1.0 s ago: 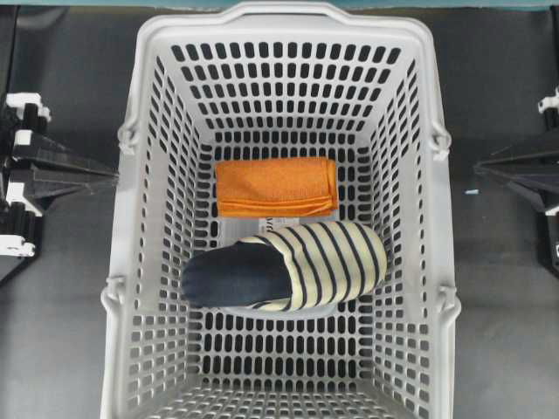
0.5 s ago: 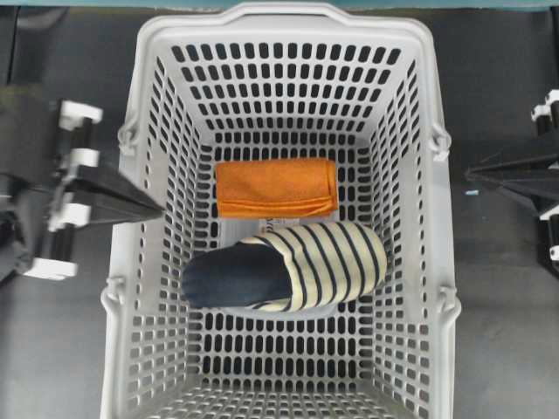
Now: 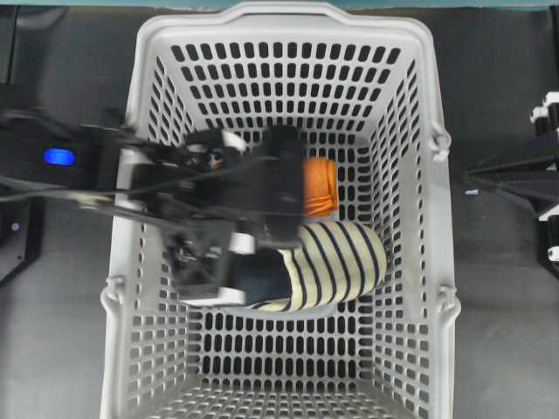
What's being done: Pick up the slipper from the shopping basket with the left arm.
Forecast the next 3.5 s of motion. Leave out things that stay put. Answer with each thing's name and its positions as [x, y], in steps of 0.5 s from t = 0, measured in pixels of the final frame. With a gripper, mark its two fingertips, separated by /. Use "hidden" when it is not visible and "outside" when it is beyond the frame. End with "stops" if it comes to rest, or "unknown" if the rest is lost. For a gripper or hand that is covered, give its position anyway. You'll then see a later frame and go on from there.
striped slipper with navy insole: [285, 266] [285, 266] [285, 266] [285, 259] [285, 243] [286, 229] [290, 229] [293, 229]
robot's left gripper: [273, 236]/[272, 242] [320, 238]/[322, 298] [321, 254]/[323, 324] [307, 265]/[307, 308] [315, 275]/[315, 287] [319, 251]/[319, 266] [323, 251]/[323, 267] [325, 252]/[325, 268]

